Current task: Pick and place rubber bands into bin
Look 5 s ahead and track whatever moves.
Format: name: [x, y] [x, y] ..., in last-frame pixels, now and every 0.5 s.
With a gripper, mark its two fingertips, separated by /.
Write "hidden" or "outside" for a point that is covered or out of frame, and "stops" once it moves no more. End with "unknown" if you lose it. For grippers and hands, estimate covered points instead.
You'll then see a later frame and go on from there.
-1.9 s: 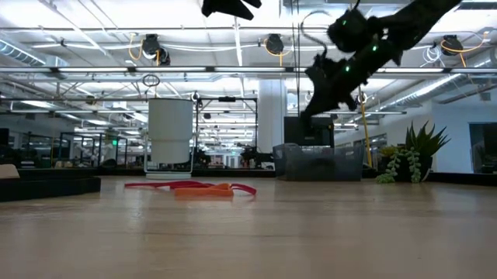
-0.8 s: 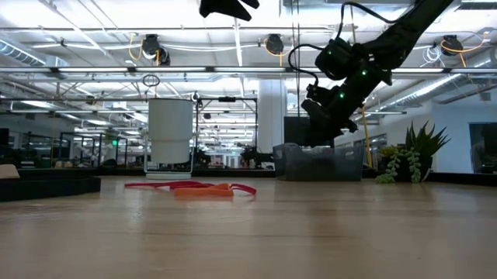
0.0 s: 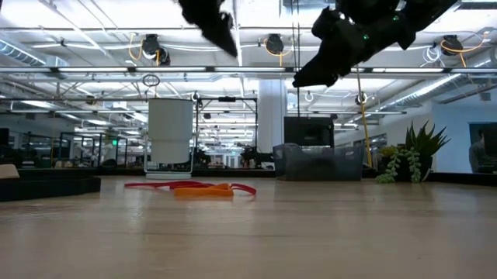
robot's left gripper: [234, 59]/[228, 52] [236, 121]/[225, 122] [224, 176]/[209, 184] [218, 190]/[211, 194] [217, 191]/[217, 191] [231, 129]/[231, 129] [234, 120]/[234, 120] [236, 119]/[235, 119] [236, 120]/[230, 115] [214, 135]/[202, 127] [218, 142]/[211, 134]
robot's right gripper: [295, 80]/[294, 86] [301, 91]/[300, 96] [305, 95]/[304, 99] [304, 92]/[303, 96] stops

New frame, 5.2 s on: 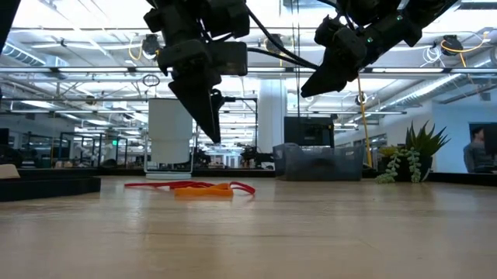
red rubber band: [210, 187] [210, 187] [210, 187] [210, 187] [210, 187] [212, 186] [215, 186] [219, 187] [222, 187] stops
robot's left gripper: [217, 141]/[210, 133] [220, 146]/[204, 145] [219, 184]/[195, 190] [222, 186]/[192, 193] [214, 188]/[200, 192] [223, 186]/[214, 189] [215, 191]/[206, 194] [214, 193]/[211, 194] [219, 191]/[218, 192] [225, 189]/[222, 190] [235, 186]/[233, 187]

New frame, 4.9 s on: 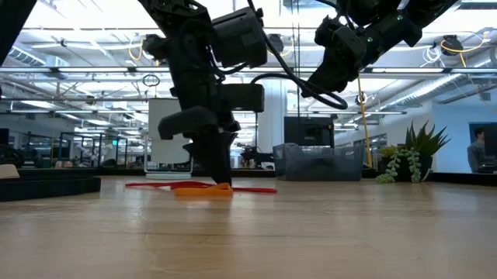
red rubber band: [223, 188] [224, 188] [226, 188] [226, 188] [226, 188] [227, 188] [228, 188] [227, 158] [239, 72] [264, 49] [274, 39]
robot's left gripper: [230, 188]/[229, 189] [235, 186]/[234, 187] [235, 187]/[234, 187] [235, 186]/[233, 187] [236, 186]/[233, 187] [227, 214]/[224, 217] [233, 214]/[233, 214] [247, 133]/[247, 133] [257, 50]/[257, 50] [271, 26]/[271, 26] [275, 16]/[275, 16]
robot's right gripper: [303, 91]/[303, 96] [303, 91]/[303, 96] [303, 91]/[303, 96] [303, 91]/[303, 96] [303, 91]/[303, 96] [303, 91]/[303, 96] [303, 91]/[303, 96] [303, 91]/[303, 96] [301, 88]/[302, 94] [280, 38]/[280, 47] [277, 31]/[277, 42]

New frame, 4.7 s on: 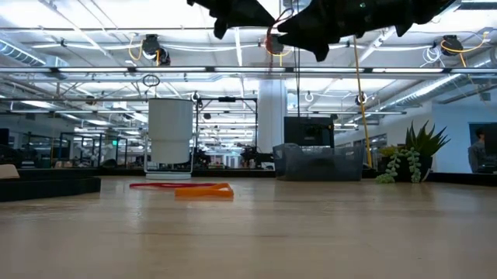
red rubber band: [274, 40] [274, 37] [274, 34] [282, 29] [280, 30] [276, 34] [292, 66] [309, 100] [316, 144] hidden hidden
robot's left gripper: [273, 22]/[273, 22] [276, 15]/[276, 15] [280, 1]/[280, 1] [281, 0]/outside outside outside [267, 26]/[271, 13] [244, 60]/[249, 48] stops
robot's right gripper: [278, 31]/[279, 41] [277, 25]/[277, 37] [274, 7]/[273, 21] [271, 17]/[271, 18] [272, 18]/[272, 19] [272, 19]/[272, 19] [278, 47]/[278, 47] [299, 84]/[299, 84] [307, 140]/[307, 140] [310, 160]/[312, 160] [307, 160]/[315, 160]

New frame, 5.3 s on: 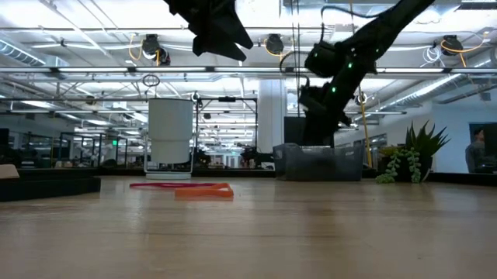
red rubber band: [174, 185] [174, 185] [174, 185] [174, 185] [174, 185] [174, 185] [174, 185] [178, 172] [202, 106] [217, 74] [230, 53]
robot's left gripper: [245, 59]/[252, 46] [226, 76]/[231, 66] [193, 152]/[198, 151] [184, 181]/[188, 184] [188, 187]/[193, 189] [185, 194]/[189, 197] [192, 196]/[193, 196] [198, 179]/[198, 179] [218, 83]/[218, 83] [244, 13]/[244, 13] [252, 2]/[252, 1]
robot's right gripper: [305, 143]/[313, 145] [286, 61]/[286, 74] [288, 64]/[286, 72] [296, 72]/[294, 80] [296, 72]/[294, 80] [296, 72]/[294, 80] [296, 72]/[294, 80] [296, 70]/[295, 77] [306, 43]/[306, 50] [300, 6]/[298, 19] outside

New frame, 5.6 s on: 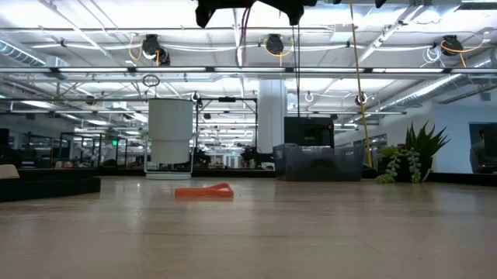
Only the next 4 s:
red rubber band: [245, 28] [242, 29] [243, 28] [245, 28] [243, 28] [246, 30] [262, 34] [276, 72] [290, 110]
robot's left gripper: [252, 2]/[252, 1] [252, 2]/[252, 1] outside outside outside [252, 4]/[252, 2] [245, 19]/[248, 5] [211, 55]/[215, 40] [214, 52]/[218, 37]
robot's right gripper: outside outside/[255, 0] [255, 1]/[257, 11] [255, 1]/[256, 8] [256, 8]/[256, 8] [257, 8]/[257, 8] [257, 8]/[257, 8] outside [288, 64]/[288, 64]

